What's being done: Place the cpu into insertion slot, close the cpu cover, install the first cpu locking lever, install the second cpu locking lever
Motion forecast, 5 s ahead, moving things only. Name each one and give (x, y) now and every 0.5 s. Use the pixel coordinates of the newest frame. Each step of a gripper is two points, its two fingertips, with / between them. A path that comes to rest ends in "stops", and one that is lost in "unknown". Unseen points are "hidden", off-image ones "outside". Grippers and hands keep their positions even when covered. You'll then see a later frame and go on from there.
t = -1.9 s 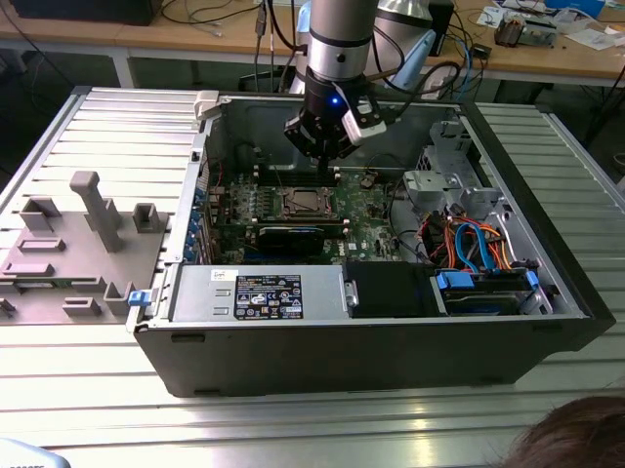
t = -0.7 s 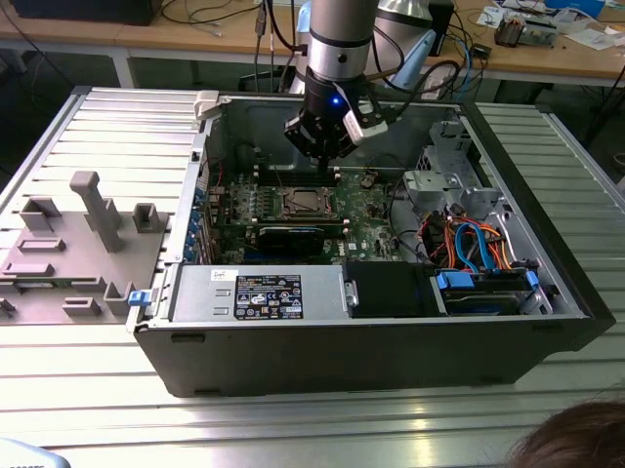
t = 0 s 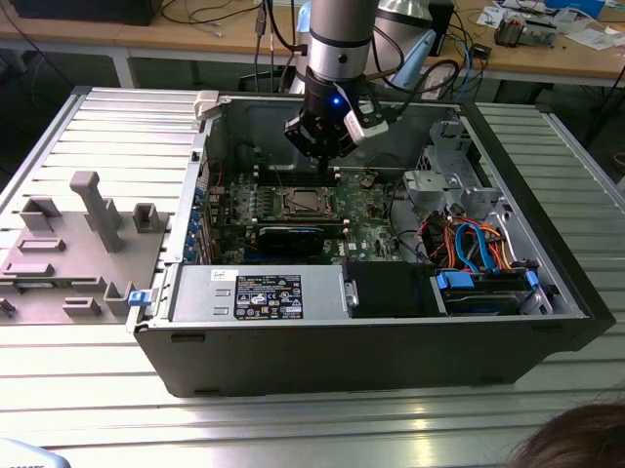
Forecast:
gripper: (322, 181)/(321, 181) (322, 181)/(321, 181) (322, 181)/(321, 181) (321, 181)/(321, 181) (321, 181)/(321, 181) (321, 181)/(321, 181) (320, 181)/(320, 181) (315, 181)/(314, 181) (311, 181)/(311, 181) stops

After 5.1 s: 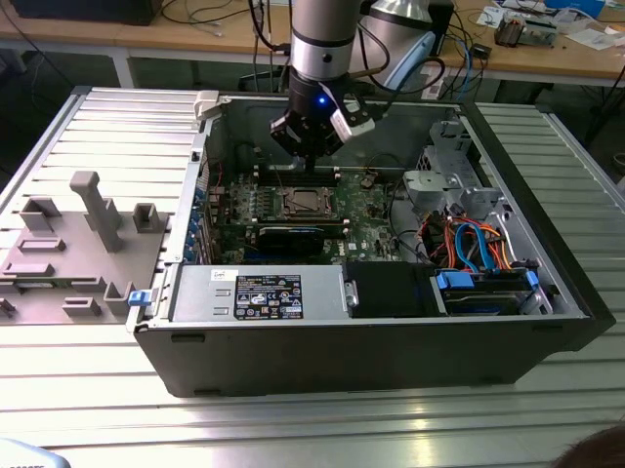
gripper: (309, 180)/(309, 180) (309, 180)/(308, 180) (308, 180)/(308, 180) (308, 180)/(308, 180) (306, 180)/(306, 180) (306, 180)/(305, 180) (305, 180)/(305, 180) (304, 180)/(304, 180) (299, 180)/(299, 180) stops

